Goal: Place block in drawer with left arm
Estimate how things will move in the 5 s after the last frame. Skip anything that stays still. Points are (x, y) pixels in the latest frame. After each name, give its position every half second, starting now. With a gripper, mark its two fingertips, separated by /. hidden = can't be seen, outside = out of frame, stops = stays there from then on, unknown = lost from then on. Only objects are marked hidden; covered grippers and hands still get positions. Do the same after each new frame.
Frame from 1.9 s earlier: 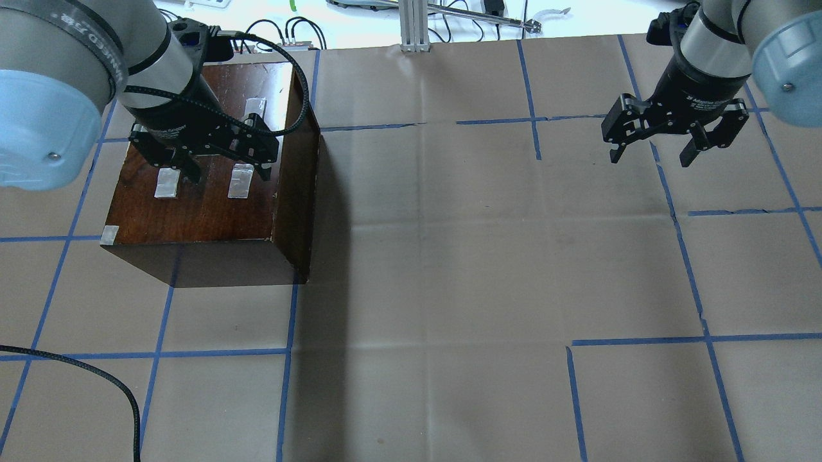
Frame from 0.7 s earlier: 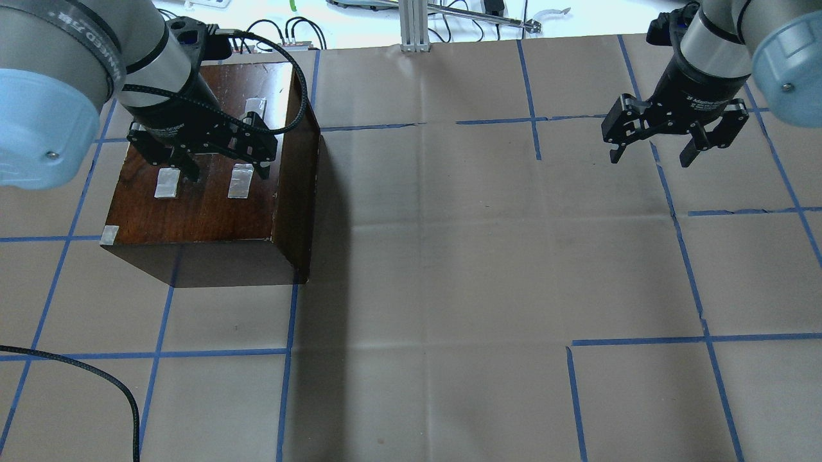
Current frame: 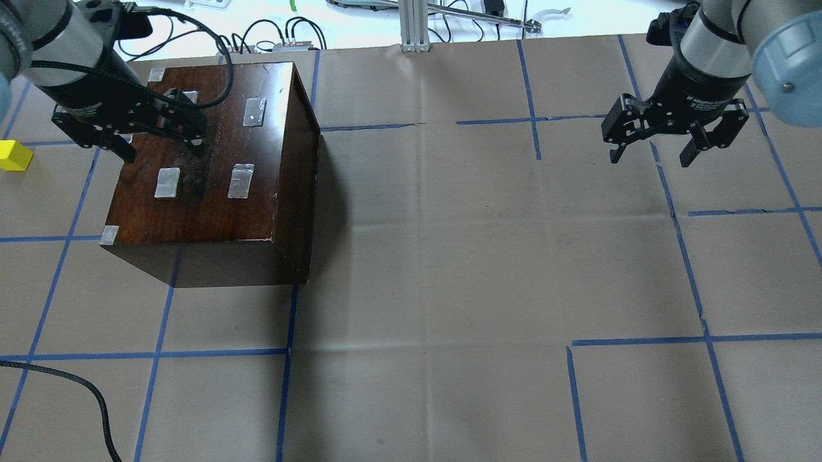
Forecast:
robot's left gripper: (139, 158)/(202, 152) (65, 158)/(124, 152) (30, 151)/(82, 142) (36, 158)/(76, 144) (71, 168)/(104, 153) (90, 176)/(121, 162) (101, 181)/(131, 167) (107, 185)/(137, 172) (109, 187)/(139, 174) (101, 186)/(132, 174) (86, 183)/(118, 173)

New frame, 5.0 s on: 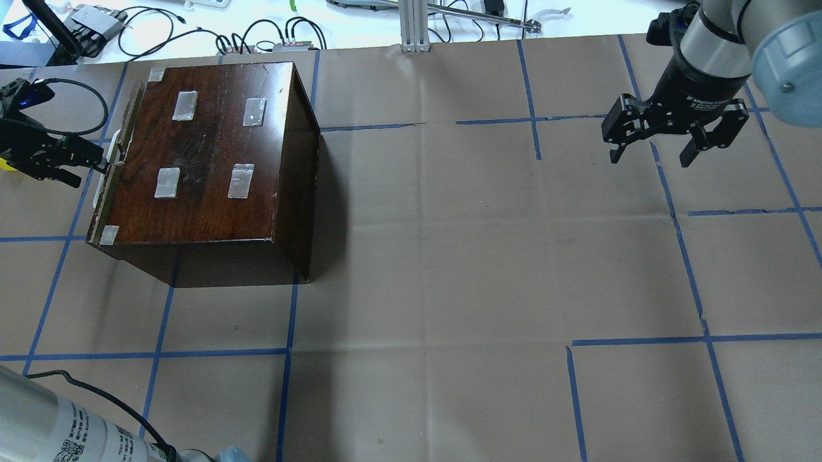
wooden drawer: (176, 169) (167, 169) (153, 171) (138, 172) (122, 174) (113, 175) stops
robot's left gripper: (85, 183)/(118, 174) (75, 185)/(108, 176) (60, 189)/(93, 181) (44, 192)/(78, 185) (25, 189)/(60, 184) (3, 189)/(39, 184) outside outside outside outside/(6, 134) outside/(30, 148)

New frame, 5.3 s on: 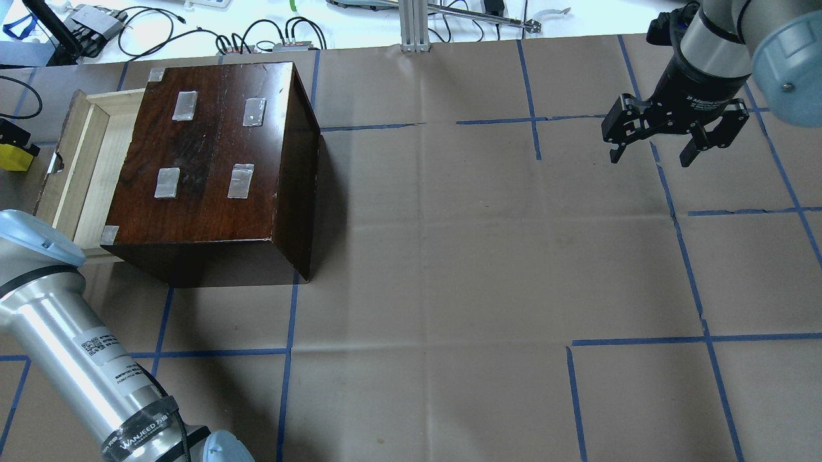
yellow block: (14, 155) (15, 156) (13, 153) (5, 150) (5, 155) (4, 156) (2, 154) (0, 151) (0, 135) (16, 142) (40, 152)
robot's left gripper: (5, 155)/(37, 153) (8, 157)/(38, 155) (12, 156)/(31, 155) outside/(11, 147) outside/(15, 155) outside/(16, 158) outside/(10, 156) outside outside (11, 151)/(35, 143) (47, 165)/(74, 158)

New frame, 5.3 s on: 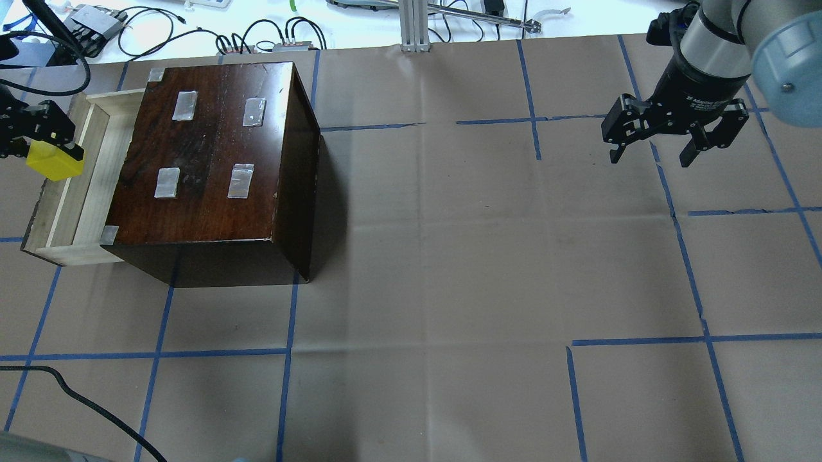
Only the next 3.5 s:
yellow block: (55, 159) (74, 167) (92, 174) (102, 180) stops
robot's left gripper: (54, 164)/(83, 157) (78, 165)/(108, 160) (86, 170)/(116, 167) (64, 156)/(115, 152) (49, 150)/(105, 143) (124, 143)/(183, 129) (192, 155)/(254, 141) (203, 164)/(266, 154)

